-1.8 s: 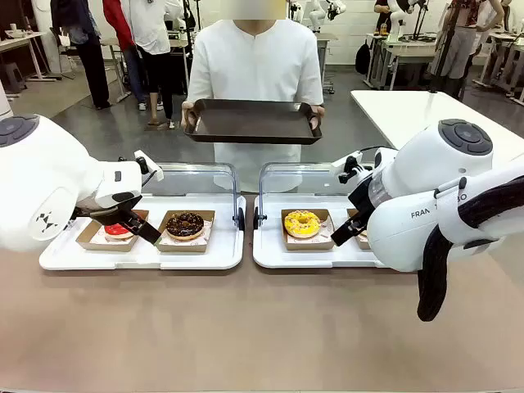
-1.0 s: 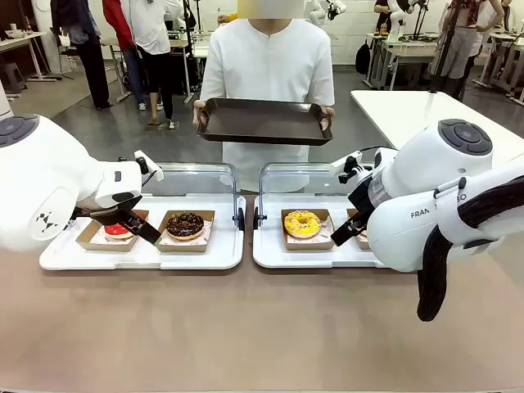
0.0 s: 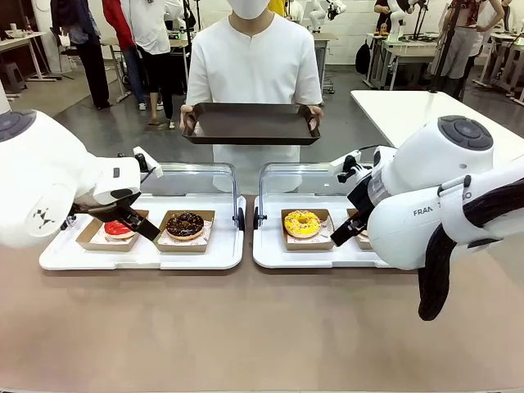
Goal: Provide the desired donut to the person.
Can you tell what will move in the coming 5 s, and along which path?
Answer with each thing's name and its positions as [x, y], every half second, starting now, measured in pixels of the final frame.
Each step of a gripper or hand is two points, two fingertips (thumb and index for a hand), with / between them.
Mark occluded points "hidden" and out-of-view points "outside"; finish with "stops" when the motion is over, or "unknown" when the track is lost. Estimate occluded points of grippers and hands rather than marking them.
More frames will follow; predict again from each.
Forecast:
hand on the left: [192, 109]/[191, 127] [195, 109]/[194, 127] [195, 109]/[195, 127] [195, 109]/[195, 127] [195, 110]/[195, 128] [195, 110]/[194, 128] [195, 109]/[194, 127] [194, 106]/[193, 124] [194, 106]/[193, 124] [182, 71]/[179, 85] [187, 98]/[180, 112]
robot's left gripper: [156, 240]/[130, 221] [119, 240]/[94, 216] [90, 230]/[65, 202] [93, 235]/[68, 207] [78, 193]/[72, 182] [23, 165]/[35, 159] outside/[2, 154] outside outside outside outside
robot's right gripper: [362, 224]/[335, 242] [391, 225]/[362, 250] [418, 203]/[385, 232] [419, 210]/[386, 239] [441, 169]/[429, 185] [491, 143]/[518, 155] outside outside outside outside outside

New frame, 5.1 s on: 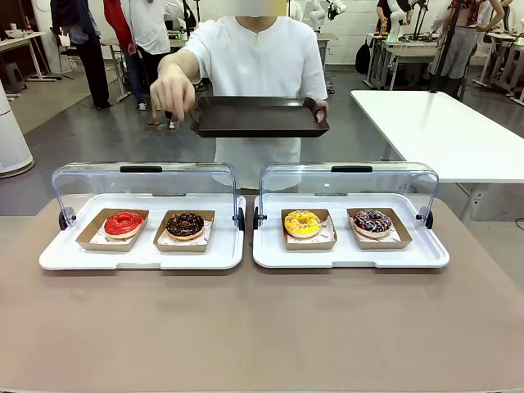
hand on the left: [189, 106]/[181, 120] [192, 128]/[187, 155] [189, 131]/[184, 158] [186, 132]/[182, 160] [188, 130]/[185, 158] [189, 128]/[186, 156] stops
robot's left gripper: outside outside outside outside outside [48, 199]/[70, 180] [100, 256]/[120, 228] [122, 268]/[138, 239] [121, 270]/[137, 241] [129, 268]/[145, 240] [147, 260]/[160, 233]

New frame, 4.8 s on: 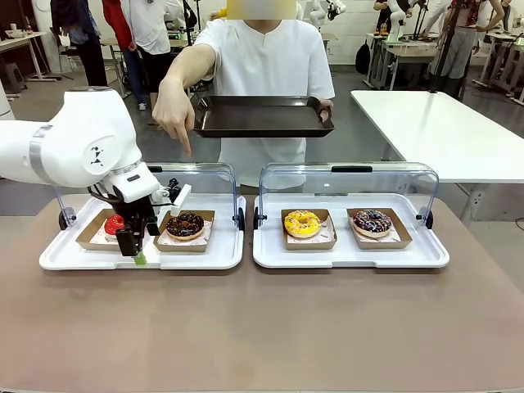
chocolate donut in paper box: [185, 229] [185, 229] [185, 229] [185, 229] [185, 229] [185, 229] [184, 229] [180, 228] [179, 191] [177, 153] [178, 153]
hand on the left: [191, 129]/[189, 156] [191, 129]/[189, 156] [191, 129]/[189, 156] [191, 129]/[189, 156] [191, 130]/[188, 157] [190, 131]/[187, 158] [189, 128]/[185, 156] [187, 122]/[183, 151] [194, 115]/[189, 136] [201, 108]/[196, 122] [200, 109]/[193, 121]
robot's left gripper: [142, 264]/[156, 238] [149, 259]/[163, 232] [155, 257]/[167, 230] [155, 260]/[166, 234] [159, 255]/[162, 247] [161, 251]/[162, 249] [162, 249]/[162, 249] [154, 242]/[154, 242] [131, 205]/[131, 205] [143, 165]/[143, 165] [145, 163]/[145, 162]

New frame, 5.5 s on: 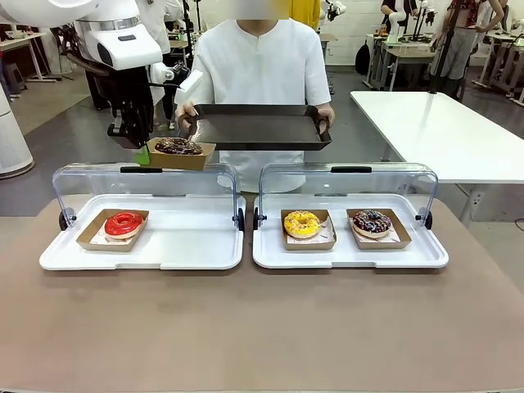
chocolate donut in paper box: [178, 153] [178, 153] [178, 153] [188, 117] [199, 116] [207, 126] [209, 129] [208, 130] stops
black serving tray: [255, 127] [252, 132] [249, 138] stops
hand on the left: [195, 112]/[188, 127] [189, 117]/[182, 131] [183, 121]/[176, 134] [180, 122]/[173, 135] [179, 123]/[172, 136] [178, 122]/[171, 137] [178, 122]/[171, 137] [176, 122]/[170, 137] [173, 122]/[168, 138] stops
hand on the right: [319, 111]/[323, 132] [320, 115]/[323, 137] [320, 120]/[323, 143] [319, 120]/[323, 145] [319, 118]/[323, 142] [318, 117]/[323, 140] stops
robot's left gripper: [145, 162]/[145, 162] [145, 162]/[145, 162] [145, 162]/[145, 162] [156, 128]/[156, 127] [173, 125]/[173, 125] [186, 135]/[186, 134] [182, 145]/[189, 129] [182, 143]/[191, 124] [182, 140]/[191, 120] [173, 137]/[184, 118] [114, 154]/[134, 130]

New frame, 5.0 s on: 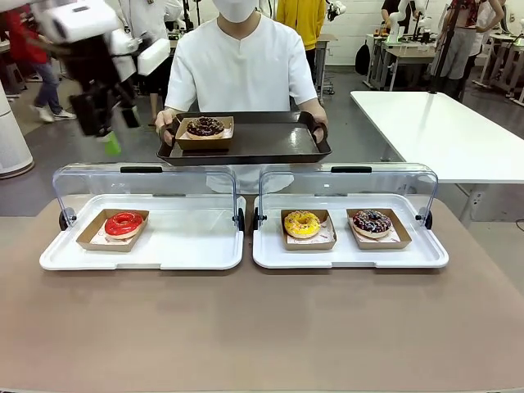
chocolate donut in paper box: [205, 132] [213, 125] [218, 123] [218, 124] [219, 125] [219, 126] [220, 126] [220, 127] [219, 126] [213, 122] [212, 121]
black serving tray: [246, 138] [250, 130] [252, 128] [251, 129] [250, 130] [251, 131] [251, 131] [251, 132] [251, 131] [244, 126] [242, 126]
hand on the left: [170, 121]/[169, 142] [180, 114]/[178, 134] [190, 112]/[187, 131] [195, 115]/[189, 131] [197, 116]/[190, 132] [198, 117]/[190, 133] [198, 117]/[191, 134] [199, 118]/[192, 134] [198, 117]/[191, 133] [194, 114]/[185, 130] [193, 113]/[184, 129]
hand on the right: [315, 119]/[318, 141] [317, 111]/[321, 132] [313, 111]/[318, 130] [310, 113]/[315, 131] [309, 114]/[314, 132] [309, 116]/[314, 134] [309, 117]/[315, 135] [310, 117]/[315, 136] [310, 116]/[315, 135] [326, 95]/[320, 114] [311, 100]/[312, 119]
robot's left gripper: [114, 154]/[134, 130] [85, 189]/[108, 159] [86, 189]/[109, 159] [87, 188]/[109, 159] [57, 153]/[69, 133] outside/[12, 135] outside outside outside stops

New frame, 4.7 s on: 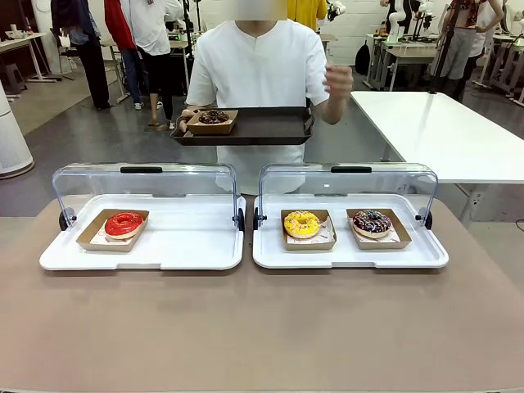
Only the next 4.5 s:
chocolate donut in paper box: [213, 121] [212, 121] [210, 123] [204, 125] [200, 127] [202, 126] [208, 125] [215, 124] stops
black serving tray: [243, 126] [242, 125] [239, 127] [234, 129] [230, 130] [232, 130] [238, 129] [243, 129] stops
hand on the left: [193, 113]/[184, 129] [192, 113]/[183, 129] [190, 115]/[182, 131] [183, 117]/[175, 134] [179, 118]/[171, 136] [182, 118]/[173, 135] [188, 116]/[179, 133] [195, 114]/[184, 131] stops
hand on the right: [327, 67]/[323, 82] [300, 121]/[305, 143] [300, 135]/[304, 159] [298, 135]/[303, 161] [296, 133]/[302, 161] [297, 130]/[301, 158] [299, 129]/[302, 156] [302, 129]/[305, 155] [300, 129]/[300, 157] [300, 131]/[300, 159]
robot's right gripper: outside outside outside outside outside outside outside [490, 148]/[508, 161] [415, 183]/[424, 201] [399, 207]/[408, 230]

